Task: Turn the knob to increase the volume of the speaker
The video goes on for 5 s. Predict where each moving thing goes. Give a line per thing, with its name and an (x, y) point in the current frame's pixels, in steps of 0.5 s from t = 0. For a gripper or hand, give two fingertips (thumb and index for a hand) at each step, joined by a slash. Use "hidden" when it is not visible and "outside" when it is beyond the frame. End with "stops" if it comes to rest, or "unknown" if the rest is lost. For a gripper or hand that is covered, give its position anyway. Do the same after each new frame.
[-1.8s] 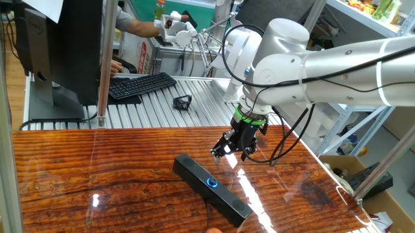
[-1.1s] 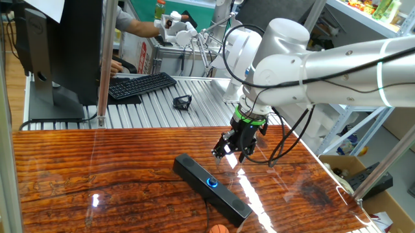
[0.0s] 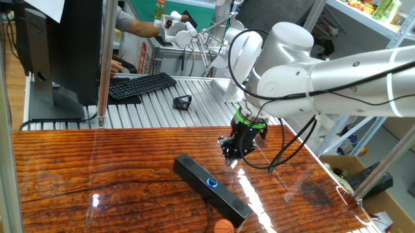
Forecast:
hand on the right: (168, 23)/(171, 25) (167, 23)/(170, 25) (167, 24)/(169, 26) (165, 26)/(168, 27) (164, 28)/(167, 29) (163, 29)/(166, 30) stops
gripper: (226, 165)/(227, 165) (226, 166)/(226, 166) (225, 167)/(225, 167) (221, 169)/(221, 169) (218, 171)/(218, 171) (215, 171)/(215, 171) (214, 171)/(214, 171) (213, 169)/(213, 169) (212, 169)/(212, 169) (211, 171)/(211, 171) (212, 174)/(212, 174)

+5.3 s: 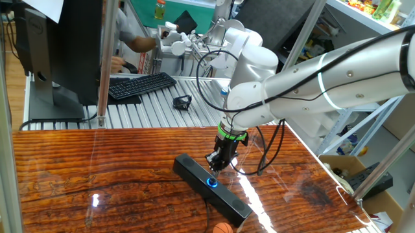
gripper: (214, 176)/(214, 176) (217, 179)/(217, 179) (218, 185)/(218, 185) (215, 184)/(215, 184) (214, 183)/(214, 183) stops

